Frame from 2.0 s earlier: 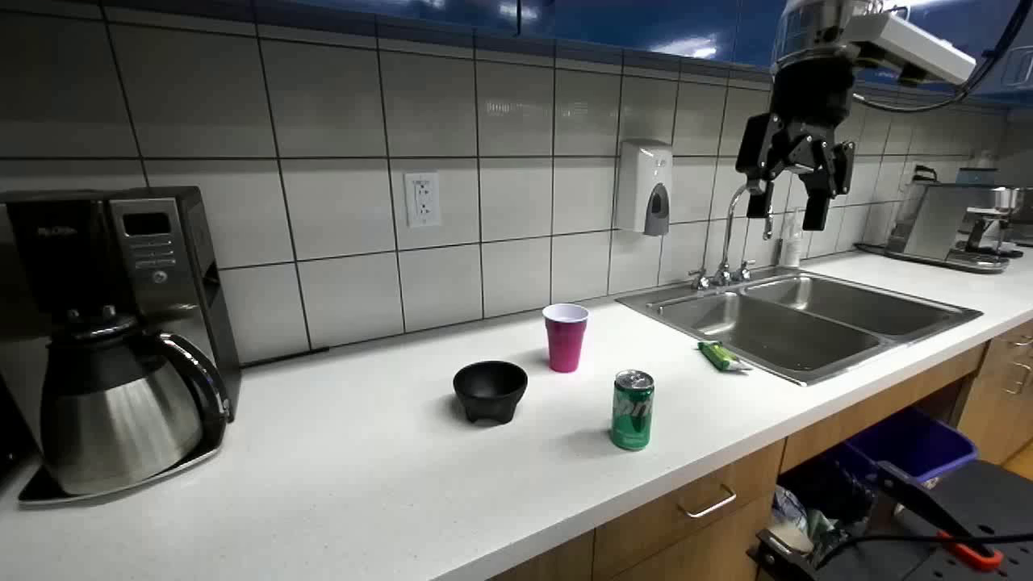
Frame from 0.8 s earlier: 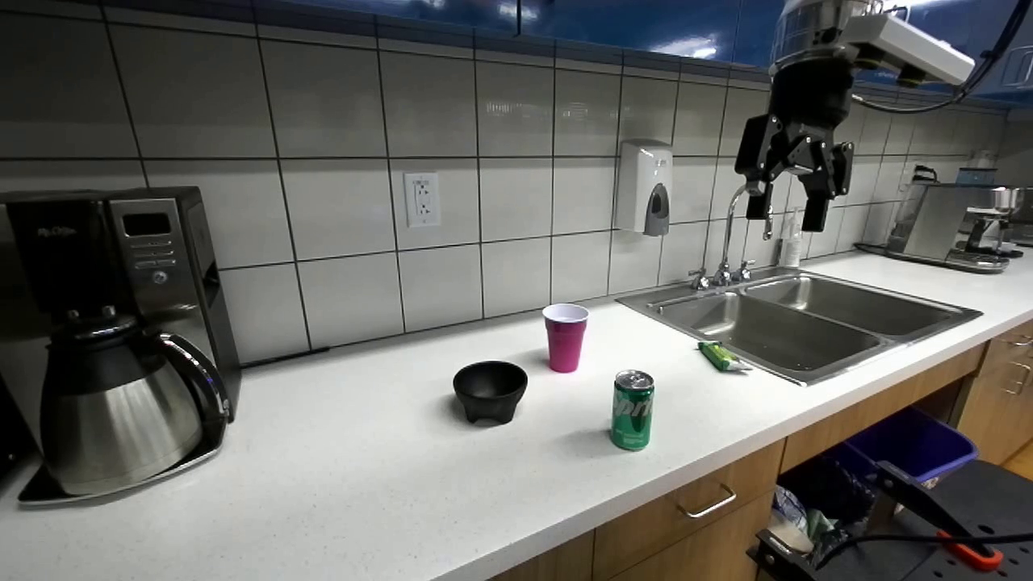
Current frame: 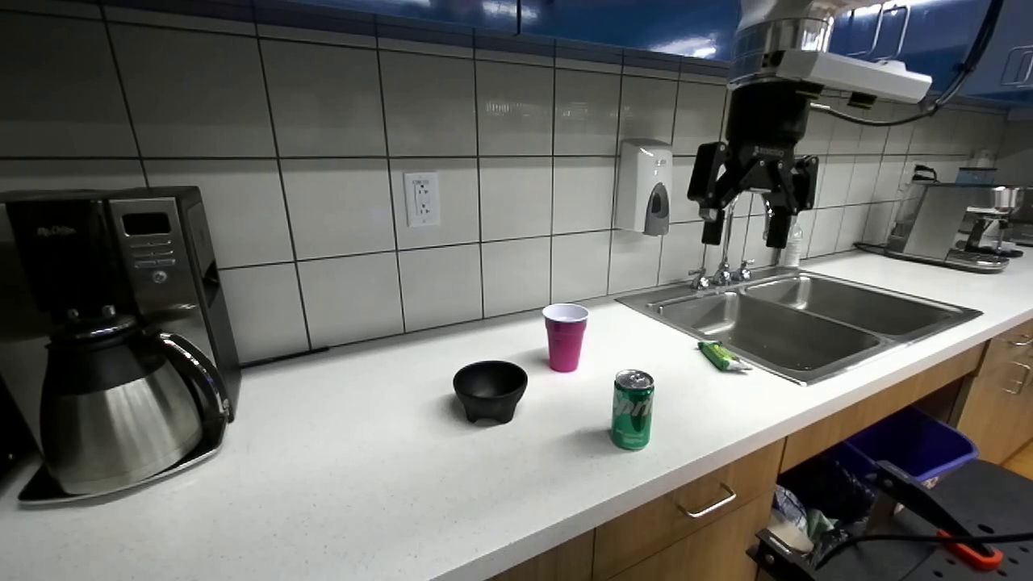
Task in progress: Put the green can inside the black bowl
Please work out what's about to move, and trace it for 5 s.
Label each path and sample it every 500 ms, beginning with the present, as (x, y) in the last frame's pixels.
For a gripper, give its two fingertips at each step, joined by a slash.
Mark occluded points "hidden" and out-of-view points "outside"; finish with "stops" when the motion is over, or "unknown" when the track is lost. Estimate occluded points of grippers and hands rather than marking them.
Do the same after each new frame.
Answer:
gripper: (771, 248)/(715, 245) (750, 255)/(686, 256) (733, 275)/(664, 279) (725, 295)/(654, 300) (713, 319)/(644, 322) (698, 338)/(632, 341) (680, 347)/(617, 350) (674, 359)/(613, 361) (666, 370)/(606, 373) (668, 380)/(609, 383) (669, 391)/(610, 394)

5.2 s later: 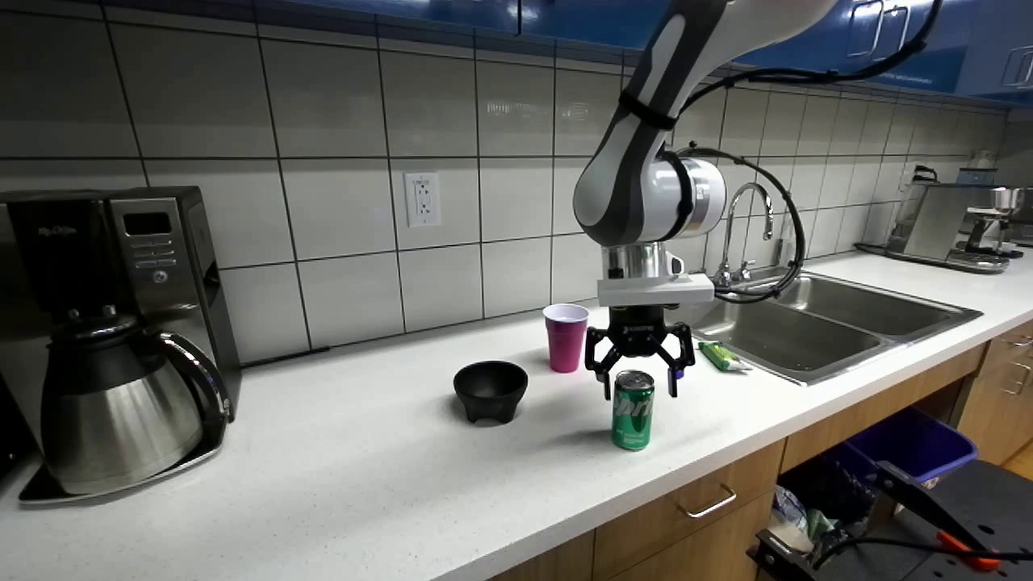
green soda can: (633, 410) (633, 410) (636, 409) (639, 408) (629, 390) (615, 363) (592, 343) (562, 331) (534, 328) (507, 326) (498, 334)
gripper: (670, 395)/(610, 399) (670, 403)/(611, 406) (661, 412)/(621, 415) (661, 412)/(623, 414) (654, 396)/(616, 398) (637, 368)/(600, 370) (612, 348)/(575, 349) (583, 338)/(545, 339) (552, 327)/(514, 329) (529, 329)/(491, 332) (519, 338)/(482, 342)

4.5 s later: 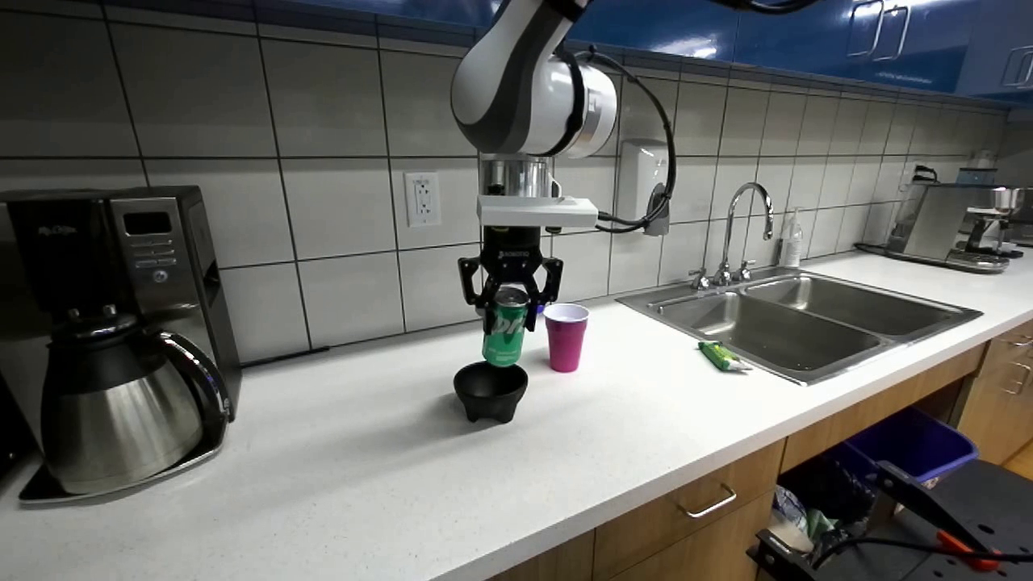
green soda can: (505, 326) (498, 335) (493, 342) (491, 348) (491, 352) (491, 352) (490, 358) (489, 378) stops
gripper: (528, 330)/(490, 333) (519, 338)/(482, 342) (514, 347)/(477, 351) (512, 352)/(476, 357) (511, 356)/(476, 361) (512, 356)/(476, 361) (512, 355)/(477, 361) (518, 344)/(463, 351) (515, 341)/(461, 348) (525, 339)/(470, 346) (553, 333)/(496, 339)

